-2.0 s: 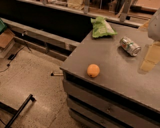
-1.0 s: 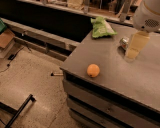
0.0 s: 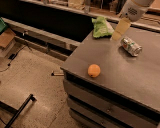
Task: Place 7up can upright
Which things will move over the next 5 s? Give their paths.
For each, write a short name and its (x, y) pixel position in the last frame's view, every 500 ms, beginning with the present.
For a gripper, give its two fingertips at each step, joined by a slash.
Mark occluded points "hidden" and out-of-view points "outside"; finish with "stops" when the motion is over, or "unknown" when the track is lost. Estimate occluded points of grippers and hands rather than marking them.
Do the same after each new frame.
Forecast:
silver 7up can: (130, 46) (130, 46) (130, 46) (130, 46) (130, 46) (132, 48) (132, 49) (131, 50) (129, 49) (130, 50) (129, 52)
robot gripper with yellow fingers: (112, 40)/(120, 17) (112, 41)/(122, 24) (112, 43)/(127, 30) (113, 46)/(131, 34) (113, 47)/(130, 36) (117, 48)/(128, 39) (117, 49)/(126, 40) (116, 46)/(124, 39) (114, 45)/(122, 38) (116, 46)/(123, 39) (113, 50)/(125, 41)

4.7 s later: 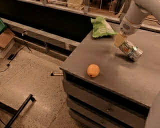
silver 7up can: (131, 50) (128, 53) (127, 54) (128, 53) (127, 50) (127, 47) (126, 45) (126, 44) (127, 42) (129, 38) (130, 36)
robot gripper with yellow fingers: (116, 47)/(124, 40) (111, 52)/(126, 42) (110, 55)/(128, 44) (116, 56)/(126, 46) (117, 54)/(124, 44) (116, 52)/(122, 42) (115, 49)/(121, 39) (115, 49)/(121, 39) (117, 45)/(122, 35) (120, 40)/(124, 30) (122, 35)/(125, 26)

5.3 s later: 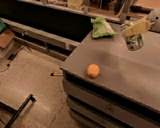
silver 7up can: (132, 36) (131, 36) (128, 35) (123, 35) (119, 34) (114, 35) (110, 38) (108, 40) (107, 42) (107, 44) (106, 45)
robot gripper with yellow fingers: (122, 34)/(126, 25) (122, 34)/(126, 25) (119, 33)/(123, 25) (115, 33)/(120, 24) (112, 32)/(117, 24) (107, 34)/(113, 26) (103, 36)/(110, 29) (101, 38)/(108, 31) (100, 41)/(107, 33) (98, 43)/(107, 34) (102, 42)/(113, 30)

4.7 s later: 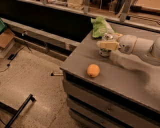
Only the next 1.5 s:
robot gripper with yellow fingers: (97, 44)/(107, 34) (105, 42)/(116, 28) (112, 39)/(124, 22) (117, 38)/(130, 17)

